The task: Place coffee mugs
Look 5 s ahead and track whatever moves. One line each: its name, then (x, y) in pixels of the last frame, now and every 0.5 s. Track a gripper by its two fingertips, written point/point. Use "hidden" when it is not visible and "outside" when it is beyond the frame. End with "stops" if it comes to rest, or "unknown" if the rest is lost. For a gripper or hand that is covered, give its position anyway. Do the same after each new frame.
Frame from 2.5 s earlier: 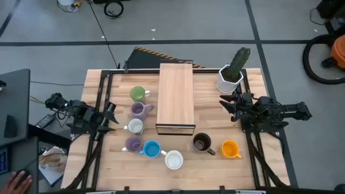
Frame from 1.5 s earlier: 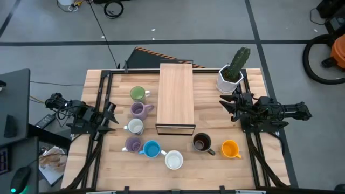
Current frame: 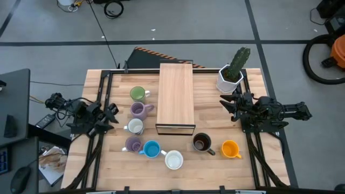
robot's left gripper: (119, 123)/(115, 128) (131, 110)/(130, 115) (137, 101)/(139, 105) (140, 96)/(142, 99) (143, 86)/(146, 89) (140, 92)/(142, 95) (141, 94)/(142, 98) (141, 95)/(142, 100) (140, 95)/(141, 100) stops
robot's right gripper: (220, 101)/(220, 96) (221, 98)/(221, 94) (218, 98)/(218, 94) (212, 101)/(213, 97) stops

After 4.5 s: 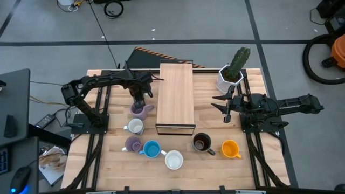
green mug with white handle: hidden hidden hidden hidden (178, 71) (179, 71) (180, 71) (179, 73) (180, 74) (183, 75) (185, 73)
robot's left gripper: (140, 96)/(141, 100) (139, 98)/(140, 98) (139, 89)/(139, 90) (151, 73)/(151, 74) (177, 79)/(177, 80) (181, 74)/(181, 75) (181, 76)/(181, 77) (176, 81)/(176, 82) (177, 81)/(177, 83) (182, 77)/(182, 82) (187, 73)/(186, 78)

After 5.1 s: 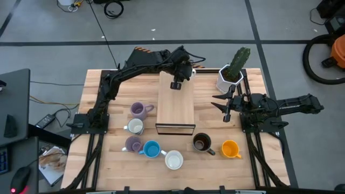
green mug with white handle: (185, 72) (187, 69) (188, 66) stops
robot's left gripper: (187, 73)/(186, 78) (191, 71)/(190, 76) (190, 67)/(189, 73) (191, 65)/(190, 70) (191, 63)/(191, 72) (188, 59)/(189, 68) (181, 77)/(181, 83) (166, 91)/(167, 96) (155, 98)/(156, 103) (149, 95)/(151, 100) (146, 95)/(148, 99)

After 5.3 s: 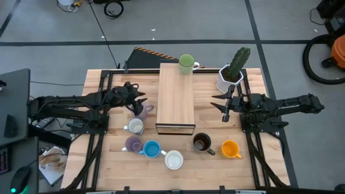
robot's left gripper: (146, 94)/(148, 98) (145, 94)/(147, 98) (145, 94)/(147, 98) (145, 94)/(147, 98) (145, 94)/(147, 98) (144, 95)/(147, 99) (143, 102)/(144, 106) (141, 110)/(143, 114) (141, 112)/(142, 117) (141, 114)/(141, 116) (137, 97)/(137, 98)

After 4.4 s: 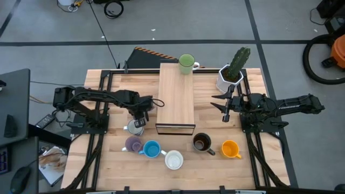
ribbed lavender mug: (141, 110) hidden hidden hidden (186, 82) (185, 84) (185, 84) (186, 84) (186, 83) (187, 80) (187, 79)
robot's left gripper: (141, 114)/(141, 116) (137, 103)/(138, 104) (153, 86)/(154, 87) (176, 91)/(176, 93) (183, 87)/(183, 89) (182, 89)/(182, 90) (184, 86)/(184, 91) (186, 83)/(187, 88) (189, 80)/(189, 86) (190, 77)/(190, 82) (190, 76)/(191, 82)

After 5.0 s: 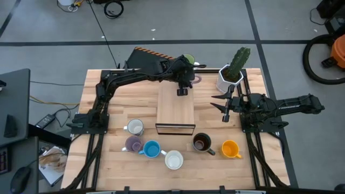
robot's left gripper: (190, 76)/(191, 82) (191, 74)/(191, 81) (190, 74)/(191, 81) (192, 74)/(192, 81) (166, 97)/(166, 104) (160, 107)/(160, 114) (149, 112)/(150, 120) (132, 125)/(133, 131) (132, 131)/(132, 137) (132, 129)/(131, 135) (132, 130)/(130, 135)

